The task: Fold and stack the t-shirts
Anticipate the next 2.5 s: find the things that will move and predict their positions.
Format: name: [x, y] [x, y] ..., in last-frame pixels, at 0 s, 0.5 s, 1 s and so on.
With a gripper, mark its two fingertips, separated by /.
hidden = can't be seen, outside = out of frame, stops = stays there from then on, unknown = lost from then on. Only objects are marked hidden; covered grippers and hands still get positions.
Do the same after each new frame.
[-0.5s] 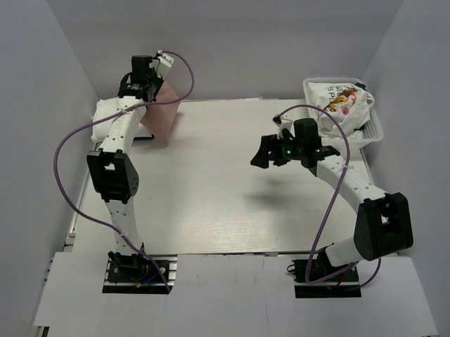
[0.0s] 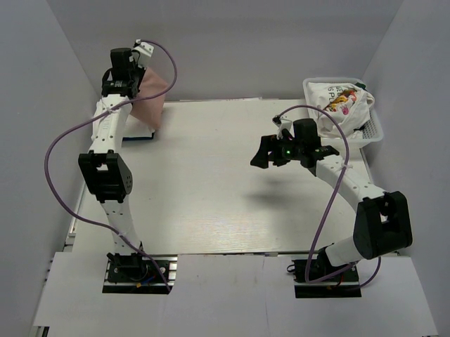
folded pink t-shirt: [148, 100] [133, 105] [123, 110] stops
robot's left gripper: [129, 79]/[129, 79] [107, 85]/[107, 85] [106, 102]/[106, 102] [87, 97]/[109, 98] [106, 84]/[131, 79] [200, 177]/[220, 178]
robot's right gripper: [251, 162]/[266, 158] [248, 159]/[262, 156] [245, 156]/[260, 155] [245, 155]/[259, 154] [256, 167]/[272, 163] [279, 173]/[298, 175]

